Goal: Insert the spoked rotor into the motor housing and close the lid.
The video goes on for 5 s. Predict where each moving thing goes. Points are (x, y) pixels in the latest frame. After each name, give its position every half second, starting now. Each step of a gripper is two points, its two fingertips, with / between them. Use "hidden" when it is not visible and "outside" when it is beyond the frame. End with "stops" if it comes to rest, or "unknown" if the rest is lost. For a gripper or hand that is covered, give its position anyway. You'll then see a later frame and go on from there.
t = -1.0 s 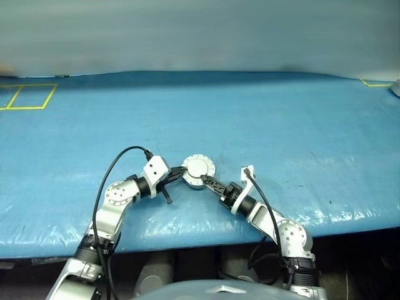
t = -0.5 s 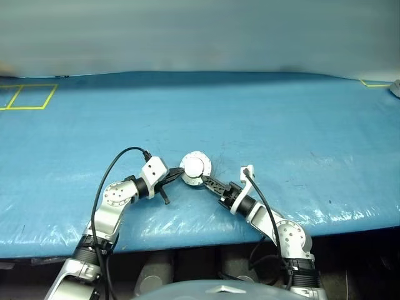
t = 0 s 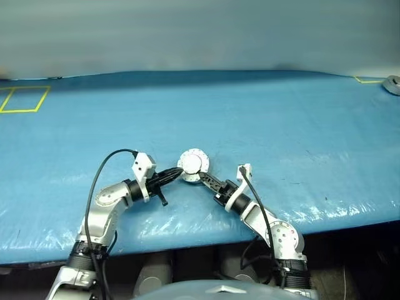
round silver motor housing: (193, 166) (201, 160) (189, 139) (184, 143) (182, 145) (182, 145) (178, 143) (169, 139) (139, 138) (123, 146) (113, 150)
left gripper: (183, 169)/(181, 172) (170, 163)/(168, 167) (164, 156)/(164, 163) (172, 145)/(172, 153) (181, 138)/(179, 150) (186, 138)/(183, 149) (183, 135)/(181, 147) (174, 130)/(172, 142) (143, 129)/(142, 141) (123, 135)/(122, 146) (93, 138)/(90, 146)
right gripper: (198, 172)/(200, 179) (207, 164)/(209, 172) (197, 146)/(200, 156) (193, 150)/(196, 159) (192, 152)/(194, 161) (192, 152)/(194, 161) (191, 150)/(194, 160) (190, 147)/(193, 157) (195, 149)/(197, 155) (208, 151)/(210, 159) (205, 154)/(212, 161)

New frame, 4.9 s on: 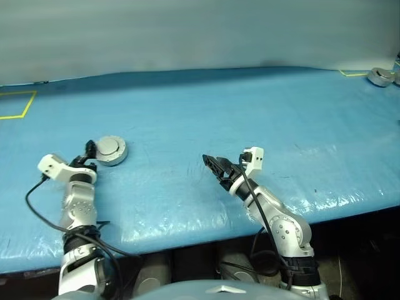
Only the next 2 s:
round silver motor housing: (111, 151) (121, 146) stops
left gripper: (91, 140)/(93, 148) (101, 127)/(79, 136) (149, 152)/(123, 155) (164, 159)/(139, 158) (164, 156)/(138, 156)
right gripper: (202, 154)/(206, 163) (216, 153)/(236, 152) (236, 160)/(260, 158) (238, 163)/(261, 161) (238, 159)/(262, 157)

